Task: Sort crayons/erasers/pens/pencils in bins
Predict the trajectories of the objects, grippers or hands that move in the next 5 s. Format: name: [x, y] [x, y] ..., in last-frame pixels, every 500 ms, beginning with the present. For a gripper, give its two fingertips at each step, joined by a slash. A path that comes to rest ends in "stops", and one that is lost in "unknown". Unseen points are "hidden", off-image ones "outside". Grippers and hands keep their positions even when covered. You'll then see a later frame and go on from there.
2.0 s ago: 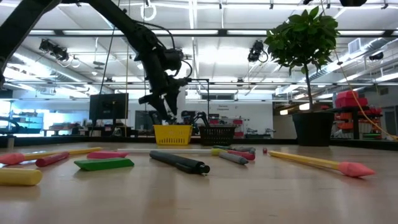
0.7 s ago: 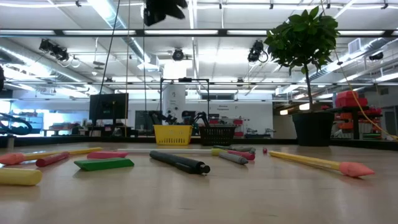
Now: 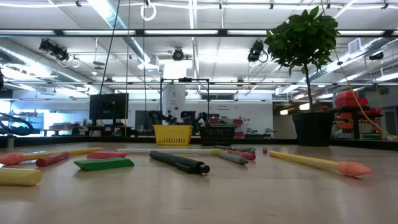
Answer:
white pencil with yellow-green eraser cap: [172, 151] [172, 151] [172, 151] [172, 151] [172, 151] [172, 151] [172, 151] [172, 151] [183, 150] [227, 146] [229, 145]
robot's right gripper: outside outside/[138, 2] [120, 46]/[129, 56] [144, 74]/[152, 82] [151, 90]/[156, 96] [149, 102]/[155, 108] [146, 99]/[152, 105] [172, 128]/[176, 131] [197, 147]/[200, 148] [211, 157]/[213, 158] [214, 139]/[216, 142]

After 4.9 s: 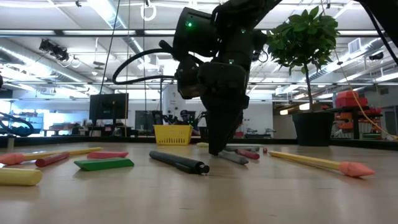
white pencil with yellow-green eraser cap: [229, 145] [229, 145] [230, 145] [230, 145] [230, 145] [230, 145] [230, 145] [230, 145] [233, 136] [256, 82] [304, 39]
robot's right gripper: [215, 152]/[217, 154] [229, 101]/[235, 105] [226, 110]/[232, 113] [206, 112]/[207, 112] [203, 129]/[205, 129] [205, 136]/[207, 136] [204, 143]/[206, 142] [203, 147]/[205, 146] [205, 142]/[205, 142] [214, 87]/[215, 88] [262, 49]/[264, 50]

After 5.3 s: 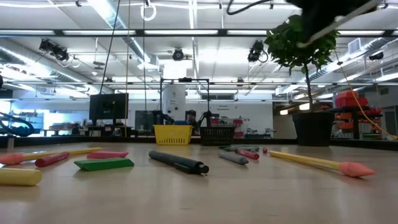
robot's right gripper: [309, 44]/[312, 45] outside outside outside outside outside outside outside outside outside outside

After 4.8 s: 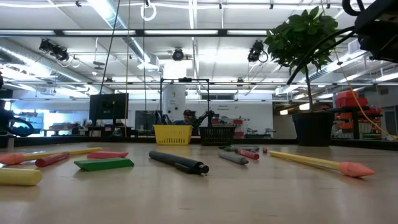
robot's left gripper: outside outside outside outside outside [127, 20]/[127, 13] [143, 37]/[140, 32] [179, 27]/[177, 22] [178, 42]/[172, 35] [177, 53]/[167, 45] [167, 58]/[154, 49]
robot's right gripper: outside outside outside outside outside [319, 51]/[323, 55] outside outside outside outside outside

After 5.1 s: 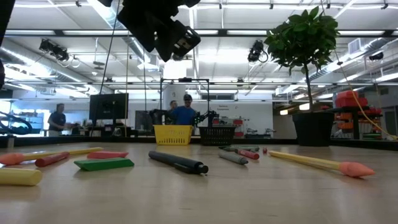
black pen: [178, 162] [178, 162] [178, 162] [178, 162] [177, 161] [175, 160] [174, 159] [182, 86] [186, 84] [180, 108] hidden
robot's left gripper: [167, 59]/[152, 49] [159, 68]/[140, 53] [161, 73]/[144, 59] [167, 95]/[150, 85] [175, 115]/[154, 109] [169, 159]/[150, 157] [164, 164]/[158, 164] [159, 85]/[157, 84] [179, 87]/[179, 87] [171, 110]/[172, 110] [169, 118]/[172, 117]
robot's right gripper: outside [316, 1]/[319, 4] [318, 4]/[320, 6] outside/[314, 3] outside outside outside outside outside outside outside

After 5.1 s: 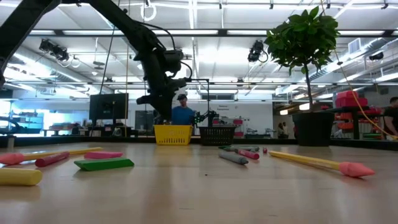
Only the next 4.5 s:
robot's left gripper: [168, 119]/[171, 117] [167, 110]/[173, 107] [146, 78]/[149, 76] [173, 44]/[174, 39] [214, 63]/[217, 59] [220, 87]/[221, 85] [231, 117]/[232, 115] [229, 124]/[231, 122] [226, 145]/[228, 144] [230, 131]/[232, 130]

